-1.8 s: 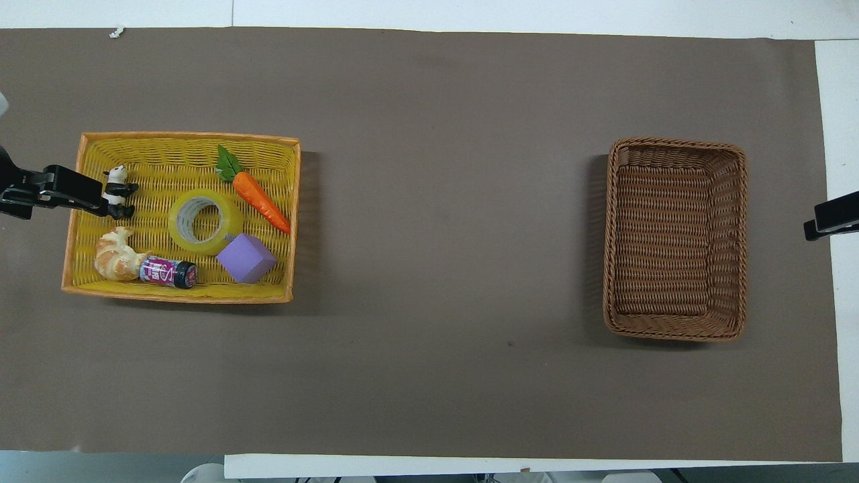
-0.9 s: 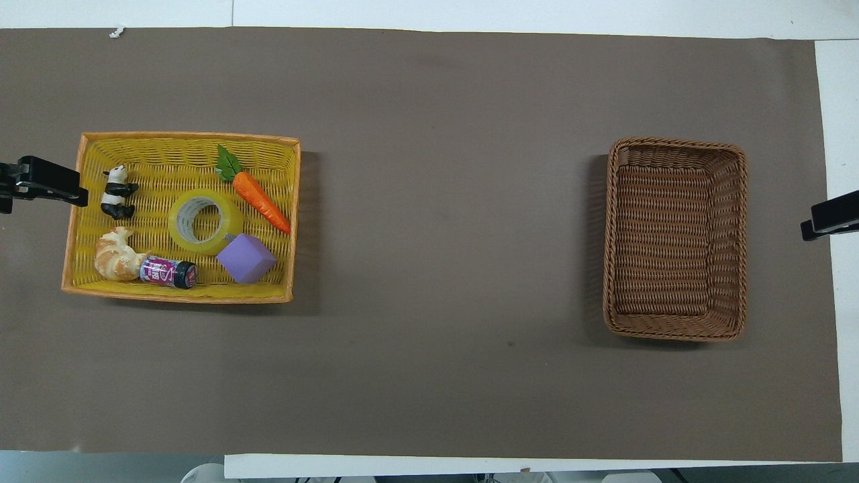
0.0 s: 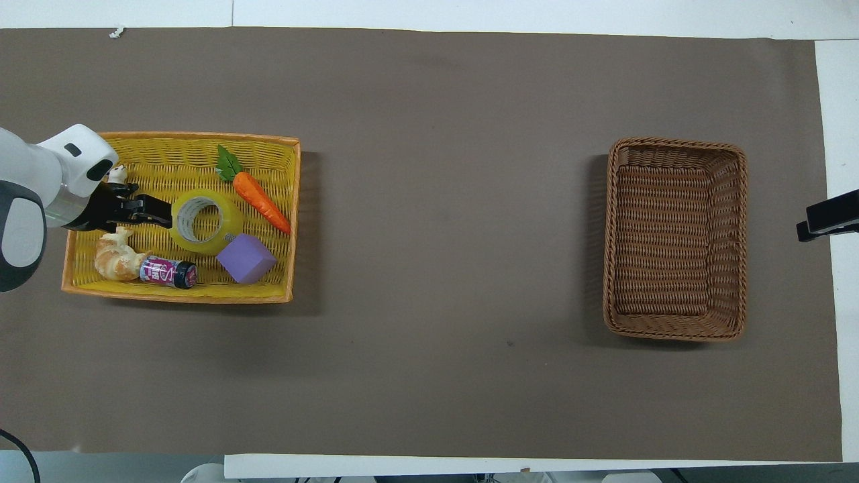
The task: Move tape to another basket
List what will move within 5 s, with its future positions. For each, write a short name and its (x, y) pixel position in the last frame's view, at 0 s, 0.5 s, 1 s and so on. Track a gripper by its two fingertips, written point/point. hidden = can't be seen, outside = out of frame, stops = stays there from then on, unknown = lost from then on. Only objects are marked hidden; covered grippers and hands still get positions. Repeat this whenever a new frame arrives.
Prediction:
yellow tape roll: (205, 221) (205, 221) (205, 221) (205, 221) (205, 221) (205, 221) (204, 227) (201, 213) (238, 186) (332, 201) (405, 217)
robot's left gripper: (164, 219)/(111, 225) (180, 222)/(131, 228) (186, 220)/(142, 224) (203, 219)/(161, 224) (201, 223)/(159, 228) (193, 229)/(160, 234) (187, 232)/(176, 234) (176, 214)/(164, 216) (199, 185)/(186, 188) (323, 213)/(311, 218) (384, 230)/(372, 235)
robot's right gripper: outside/(804, 232) outside/(803, 234) outside/(802, 235) outside/(802, 236) outside/(802, 236) outside/(802, 236) outside/(802, 236) outside/(803, 236) outside/(790, 239) (800, 235)/(749, 225) (731, 248)/(711, 230)

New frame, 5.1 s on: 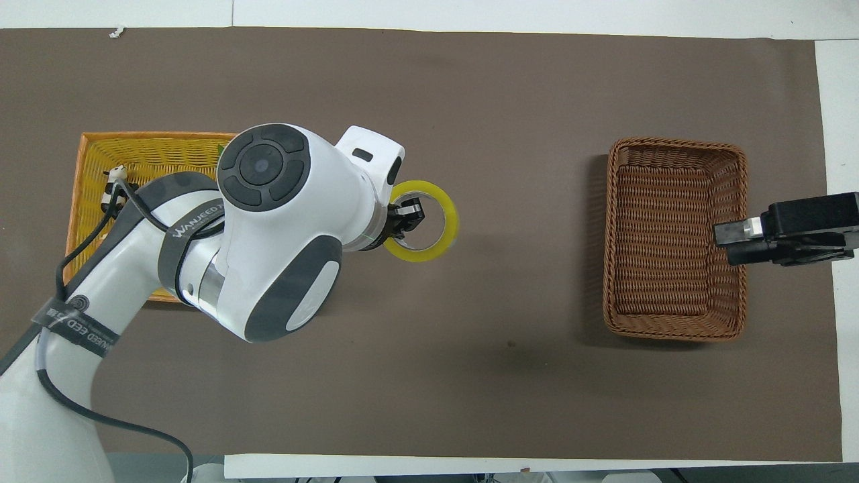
yellow tape roll: (419, 220) (451, 217) (470, 220) (483, 227) (488, 231) stops
robot's left gripper: (398, 229)/(386, 234) (426, 223)/(412, 228) (448, 229)/(434, 233) (461, 236)/(447, 240) stops
robot's right gripper: (720, 254)/(704, 236) (673, 263)/(673, 239) (649, 263)/(653, 241) (621, 251)/(620, 232) (598, 250)/(593, 233) (576, 248)/(567, 232) (558, 240)/(545, 225) (543, 236)/(528, 221) (533, 235)/(516, 224) (527, 235)/(510, 231) (524, 234)/(509, 229)

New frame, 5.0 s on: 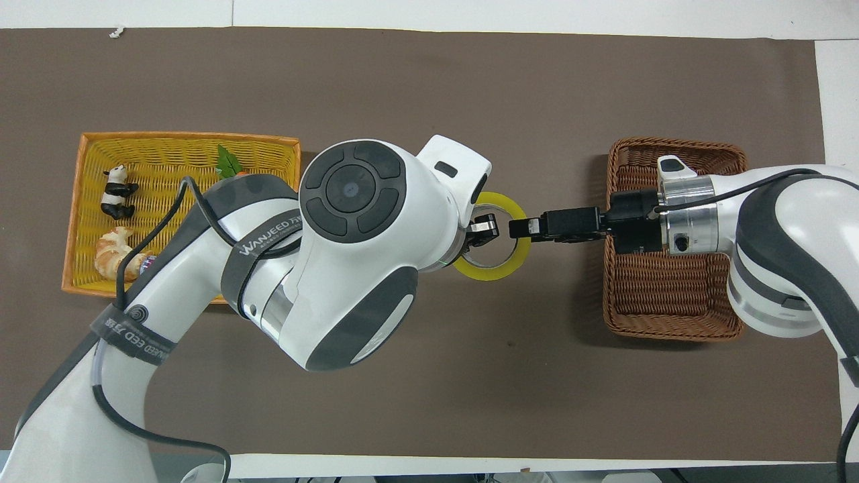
yellow tape roll: (489, 236) (489, 236) (489, 236) (489, 236) (489, 236) (497, 232) (538, 224) (609, 217) (654, 220) (666, 234) (668, 246)
robot's left gripper: (462, 242)/(448, 246) (462, 242)/(448, 246) (462, 242)/(448, 246) (462, 243)/(448, 247) (470, 240)/(442, 248) (479, 227)/(418, 244) (430, 202)/(364, 223) (251, 156)/(187, 178) (98, 124)/(40, 161) (64, 125)/(1, 162) (73, 152)/(9, 185)
robot's right gripper: (524, 234)/(509, 229) (517, 234)/(506, 230) (515, 234)/(505, 231) (515, 235)/(506, 231) (515, 235)/(505, 232) (520, 235)/(511, 231) (556, 226)/(551, 220) (636, 222)/(635, 212) (682, 230)/(682, 218) (687, 244)/(686, 235) (688, 255)/(686, 249)

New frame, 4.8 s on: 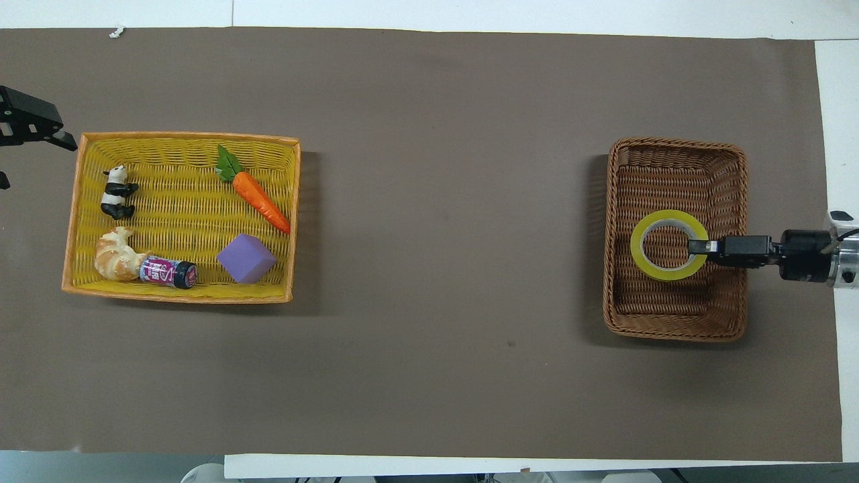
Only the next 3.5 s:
robot's left gripper: (65, 143)/(2, 179) (87, 173)/(20, 197) (100, 183)/(33, 204) (103, 182)/(36, 202) (115, 184)/(43, 196) (103, 189)/(31, 191) stops
robot's right gripper: (691, 253)/(690, 247) (690, 258)/(686, 253) (716, 253)/(706, 248) (761, 223)/(736, 225) (786, 210)/(739, 215) outside/(798, 232) outside/(825, 243) outside/(813, 237)

